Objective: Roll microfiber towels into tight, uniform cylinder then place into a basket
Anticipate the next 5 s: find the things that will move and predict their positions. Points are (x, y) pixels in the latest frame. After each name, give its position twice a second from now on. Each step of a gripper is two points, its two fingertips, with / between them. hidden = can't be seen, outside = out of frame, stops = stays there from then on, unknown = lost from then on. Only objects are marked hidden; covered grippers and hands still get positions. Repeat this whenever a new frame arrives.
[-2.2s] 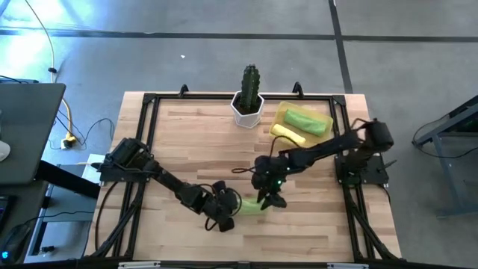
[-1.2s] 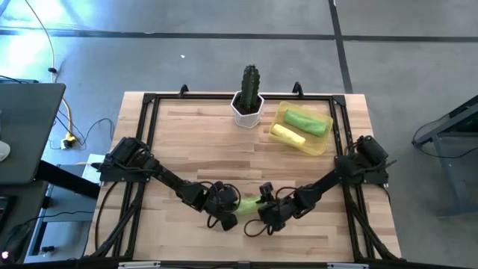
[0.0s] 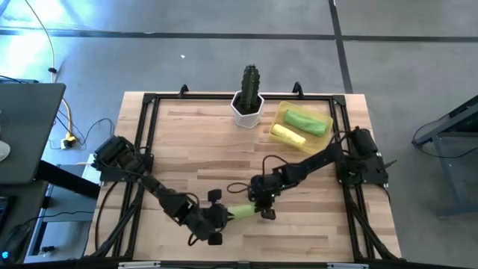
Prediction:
light green microfiber towel: (242, 211) (243, 211) (243, 211) (243, 211) (243, 210) (249, 194) (262, 169) (288, 131) (291, 121) stops
robot's left gripper: (234, 215)/(234, 217) (237, 210)/(238, 218) (237, 213)/(238, 220) (237, 213)/(238, 220) (237, 213)/(239, 220) (237, 214)/(238, 221) (233, 210)/(234, 217) (232, 200)/(234, 206) stops
robot's right gripper: (257, 211)/(257, 211) (256, 210)/(256, 210) (257, 213)/(254, 205) (249, 218)/(245, 208) (249, 214)/(245, 205) (248, 208)/(248, 207) (265, 170)/(265, 170) (295, 135)/(295, 134) (293, 123)/(293, 123) stops

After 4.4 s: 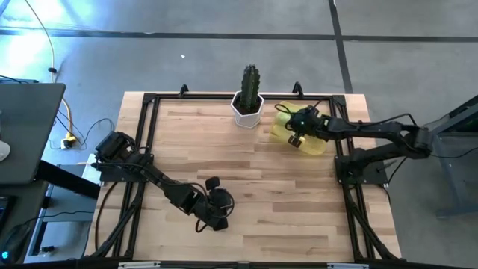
robot's left gripper: (232, 199)/(233, 206) (232, 199)/(233, 206) (232, 199)/(233, 206) (231, 195)/(232, 202) (208, 170)/(209, 177) (190, 151)/(191, 159) (187, 150)/(189, 157) (187, 147)/(189, 153) (202, 155)/(204, 161) (201, 136)/(204, 140) (195, 136)/(197, 140)
robot's right gripper: (292, 124)/(292, 124) (292, 126)/(293, 126) (290, 130)/(294, 123) (292, 127)/(297, 119) (289, 136)/(294, 127) (293, 153)/(295, 145) (292, 161)/(291, 152) (291, 163)/(291, 154) stops

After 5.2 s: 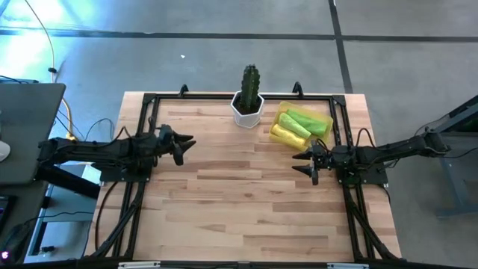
robot's left gripper: (194, 138)/(196, 142) (191, 139)/(193, 143) (191, 139)/(193, 143) (191, 139)/(193, 143) (185, 129)/(186, 133) (180, 120)/(183, 123) (172, 110)/(175, 112) (167, 106)/(171, 108) stops
robot's right gripper: (291, 166)/(292, 157) (291, 166)/(292, 157) (291, 166)/(292, 157) (291, 166)/(292, 157) (297, 161)/(297, 152) (301, 148)/(301, 140) (307, 123)/(311, 118) (316, 111)/(323, 108) stops

